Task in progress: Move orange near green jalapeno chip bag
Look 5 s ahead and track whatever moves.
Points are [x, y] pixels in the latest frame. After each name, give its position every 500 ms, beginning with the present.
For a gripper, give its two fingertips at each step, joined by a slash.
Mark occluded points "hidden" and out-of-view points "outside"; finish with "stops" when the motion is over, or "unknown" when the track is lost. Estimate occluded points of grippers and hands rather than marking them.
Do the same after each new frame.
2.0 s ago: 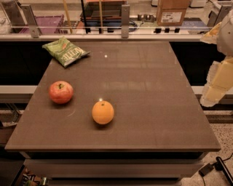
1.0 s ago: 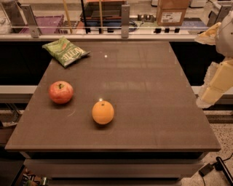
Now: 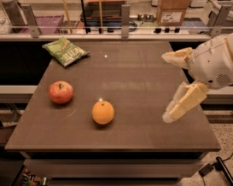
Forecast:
robot gripper: [163, 56]/[166, 119] [144, 62]/[142, 121] [141, 66]/[138, 123] [134, 70]/[131, 127] [126, 71]/[122, 128] [119, 76]/[116, 133] [113, 82]/[111, 138] [107, 86]/[106, 141] [101, 88]/[101, 142] [96, 95]/[96, 135] [92, 102]/[91, 127]

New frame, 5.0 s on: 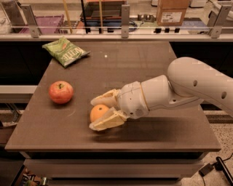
orange: [101, 116] [100, 116] [100, 113] [101, 108] [102, 93] [101, 73] [97, 54] [92, 47] [89, 50] [89, 56] [93, 60]
robot gripper: [92, 102]/[91, 127] [90, 105]/[90, 127] [91, 102]/[90, 123] [91, 97]/[90, 117] [93, 81]/[90, 100] [94, 61]/[89, 78] [91, 41]/[84, 57] [87, 35]/[80, 50] [84, 39]/[78, 54] [85, 45]/[78, 60] [88, 50]/[82, 63]

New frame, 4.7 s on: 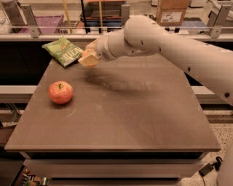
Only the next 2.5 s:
orange: [91, 58] [94, 62] stops
robot gripper: [87, 47]/[79, 61] [89, 51]/[83, 64] stops

